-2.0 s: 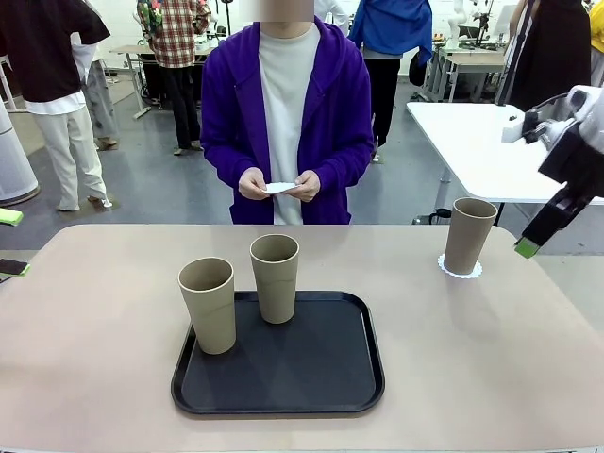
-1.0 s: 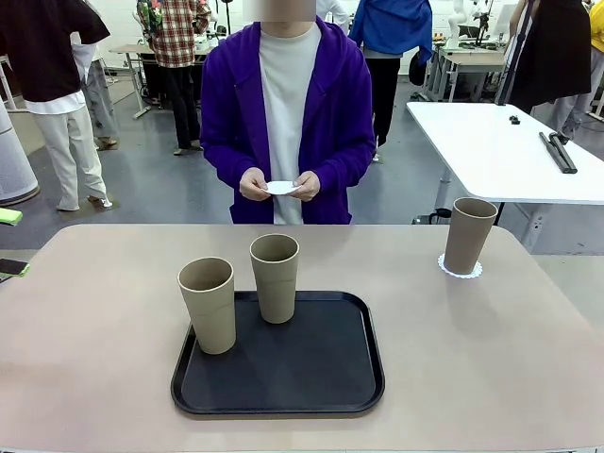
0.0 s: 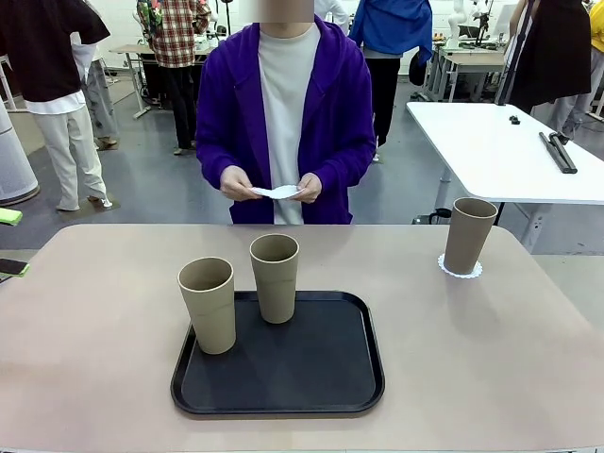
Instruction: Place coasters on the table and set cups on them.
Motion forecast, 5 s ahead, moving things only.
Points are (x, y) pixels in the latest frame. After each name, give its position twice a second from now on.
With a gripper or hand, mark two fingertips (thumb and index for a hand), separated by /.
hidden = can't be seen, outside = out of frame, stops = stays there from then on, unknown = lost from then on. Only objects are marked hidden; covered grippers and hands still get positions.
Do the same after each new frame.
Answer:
white paper coaster: (268, 193) (156, 215) (129, 244) (103, 273) stops
white paper coaster: (286, 192) (282, 187) (282, 188) (282, 189) (275, 197) (267, 199) (265, 200) (273, 200) (280, 197) (283, 195) (284, 192)
hand on the left: (252, 187)/(260, 195) (135, 211)/(141, 218) (117, 238)/(107, 239) (100, 265)/(73, 260) (263, 197)/(266, 203) (257, 197)/(259, 204) (254, 199)/(258, 206) (263, 199)/(265, 205) (271, 196)/(272, 202) (273, 194)/(275, 200) (275, 192)/(277, 198)
hand on the right: (299, 187)/(292, 196) (292, 186)/(281, 192) (291, 187)/(282, 193) (291, 188)/(282, 193) (282, 195)/(278, 202) (272, 198)/(268, 205) (269, 199)/(264, 207) (276, 199)/(272, 206) (285, 196)/(283, 203) (288, 195)/(288, 201) (289, 192)/(289, 198)
robot's left gripper: (19, 223)/(27, 269) (19, 223)/(27, 269) (19, 223)/(27, 269) (19, 223)/(27, 269) (19, 223)/(27, 269) (19, 223)/(27, 269) (19, 223)/(27, 269) (16, 237)/(24, 263) (46, 248)/(47, 237) (79, 256)/(76, 233) (89, 250)/(94, 231)

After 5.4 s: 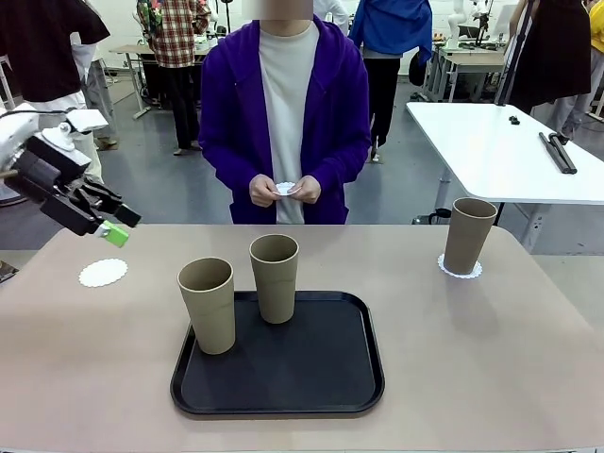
robot's left gripper: (126, 244)/(139, 225) (127, 257)/(151, 240) (127, 280)/(146, 255) (127, 282)/(146, 256) (132, 279)/(151, 251) (142, 303)/(162, 279) (162, 313)/(180, 287) (181, 322)/(199, 295) (189, 330)/(210, 303) (200, 338)/(221, 309) (208, 348)/(231, 317)

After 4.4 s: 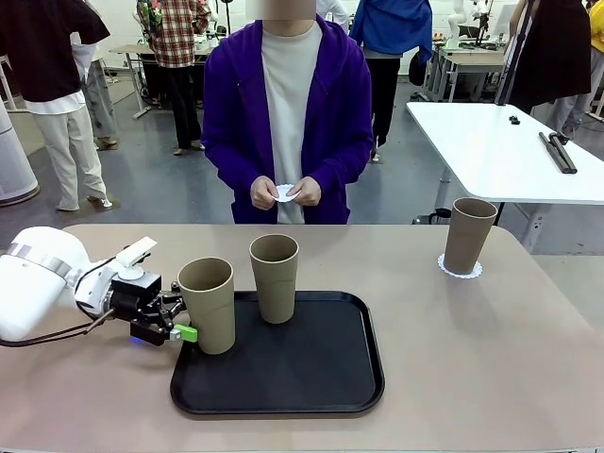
tan plastic cup: (209, 305) (211, 310) (214, 311) (199, 283) (183, 256) (160, 207) (140, 159) (120, 159) (74, 157) (54, 157) (57, 163)
robot's left gripper: (198, 336)/(219, 308) (206, 347)/(229, 316) (215, 351)/(239, 320) (220, 351)/(241, 323) (204, 332)/(225, 303) (167, 239)/(188, 213) (155, 204)/(176, 182) (146, 206)/(165, 185) (86, 184)/(95, 169) (78, 183)/(78, 170) (79, 184)/(79, 171)

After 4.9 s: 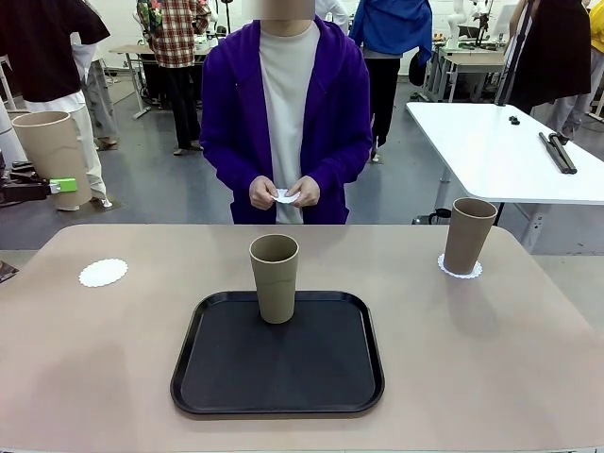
tan plastic cup: (55, 160) (64, 177) (71, 196) (77, 220) (85, 234) (89, 238) stops
robot's left gripper: (79, 184)/(79, 171) (81, 189)/(81, 175) (92, 222)/(96, 206) (93, 246)/(99, 230) (101, 259)/(108, 242) (105, 263)/(112, 247) (104, 263)/(112, 246) (101, 266)/(110, 247) (95, 271)/(107, 250) (84, 268)/(96, 246) (77, 268)/(89, 246)

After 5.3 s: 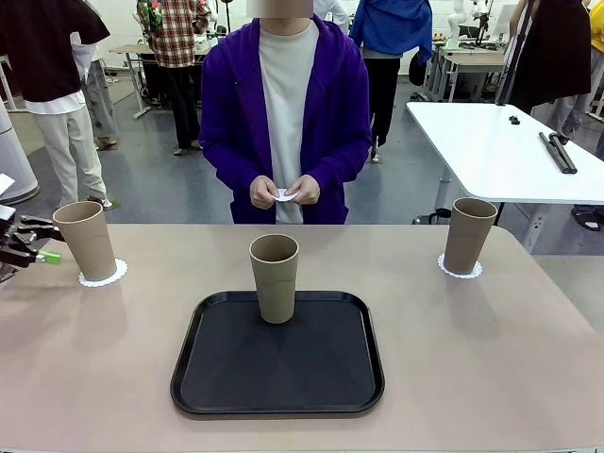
robot's left gripper: (62, 260)/(74, 238) (33, 228)/(25, 207) (6, 231)/outside (4, 241)/outside (4, 241)/outside (5, 240)/outside (3, 261)/outside (3, 272)/outside outside outside outside

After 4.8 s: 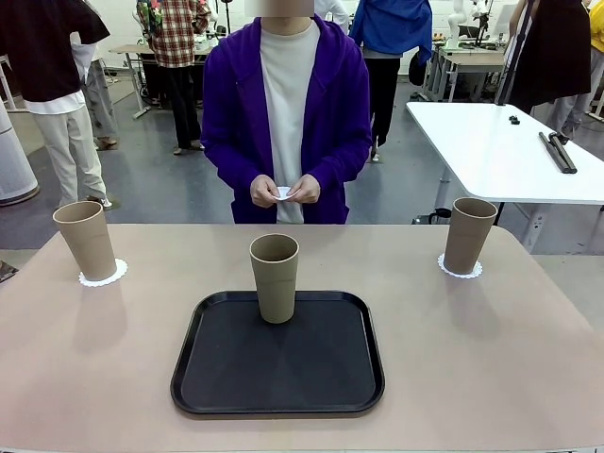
white paper coaster: (284, 193) (283, 193) (283, 192) (284, 191) (285, 187) (291, 226) (297, 257) (300, 264) stops
hand on the left: (278, 194)/(277, 200) (278, 194)/(277, 199) (278, 194)/(277, 199) (278, 193)/(277, 199) (275, 185)/(279, 192) (276, 219)/(274, 227) (280, 247)/(271, 255) (285, 236)/(278, 245) (288, 206)/(294, 216) stops
hand on the right: (288, 193)/(290, 199) (287, 193)/(289, 198) (287, 192)/(289, 198) (287, 191)/(288, 198) (291, 184)/(286, 193) (282, 178)/(276, 192) (276, 178)/(271, 192) (273, 182)/(270, 195) (270, 191)/(274, 203) stops

